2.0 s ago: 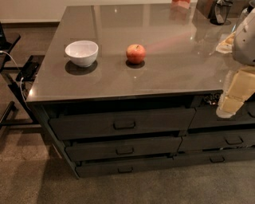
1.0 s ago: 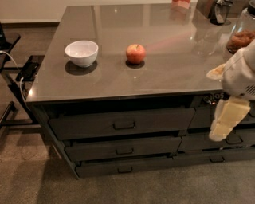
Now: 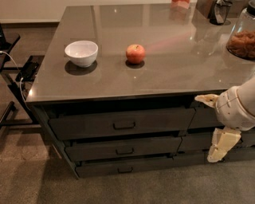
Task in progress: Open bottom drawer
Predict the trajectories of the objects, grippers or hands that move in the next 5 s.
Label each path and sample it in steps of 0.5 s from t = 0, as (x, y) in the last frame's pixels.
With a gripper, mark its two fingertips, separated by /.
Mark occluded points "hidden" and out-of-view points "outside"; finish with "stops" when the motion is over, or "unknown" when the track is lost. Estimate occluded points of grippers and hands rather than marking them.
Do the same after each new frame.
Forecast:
robot gripper: (195, 98)/(212, 160) (193, 101)/(208, 162) (184, 110)/(195, 167) (179, 119)/(185, 170) (175, 126)/(178, 173) (171, 131)/(171, 177) (168, 136)/(165, 180) (166, 140)/(162, 183) (163, 143)/(162, 185) (161, 148)/(162, 189) (161, 155)/(163, 194)

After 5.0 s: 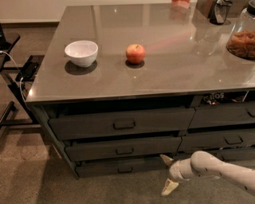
robot gripper: (161, 155)/(163, 194) (161, 157)/(163, 194) (160, 157)/(161, 192) (158, 156)/(158, 191) (157, 156)/(155, 189) (157, 155)/(152, 187) (156, 154)/(150, 186) (155, 154)/(148, 183) (154, 155)/(146, 181) (153, 155)/(145, 179) (152, 155)/(144, 177)

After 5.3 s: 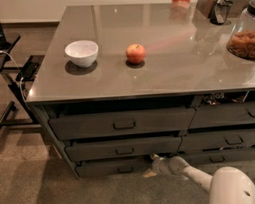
dark gray drawer: (125, 167) (125, 167) (125, 168) (125, 169) (124, 170) (125, 170) (125, 169) (125, 169) (125, 169) (125, 171) (125, 173)
robot gripper: (151, 155)/(144, 176) (149, 155)/(143, 171) (147, 158)/(143, 171) (146, 161)/(143, 173) (145, 163)/(143, 175) (145, 162)/(143, 174) (147, 157)/(143, 172) (154, 158)/(149, 180) (155, 161)/(151, 181) (154, 163)/(152, 177) (155, 169)/(153, 179)

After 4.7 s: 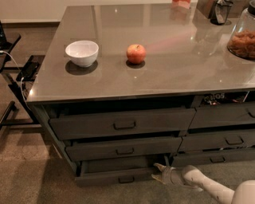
dark gray drawer: (125, 171) (125, 174) (126, 177) (126, 177) (126, 177) (126, 177) (126, 177) (126, 177) (126, 178) stops
robot gripper: (154, 164)/(152, 175) (156, 171)/(154, 180) (157, 178)/(157, 186) (157, 179)/(157, 186) (159, 174)/(158, 192) (160, 168)/(159, 199) (159, 166)/(157, 200) (157, 167)/(155, 198) (156, 171)/(154, 194) (155, 176)/(154, 192) (155, 179)/(154, 193)

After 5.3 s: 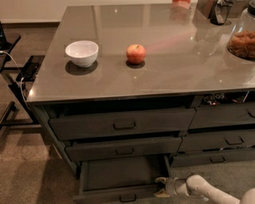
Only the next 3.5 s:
robot gripper: (155, 181)/(154, 194) (156, 184)/(155, 197) (157, 183)/(156, 200) (158, 180)/(157, 202) (159, 177)/(158, 202) (159, 181)/(157, 201) (159, 186)/(157, 201) (159, 189)/(157, 202)

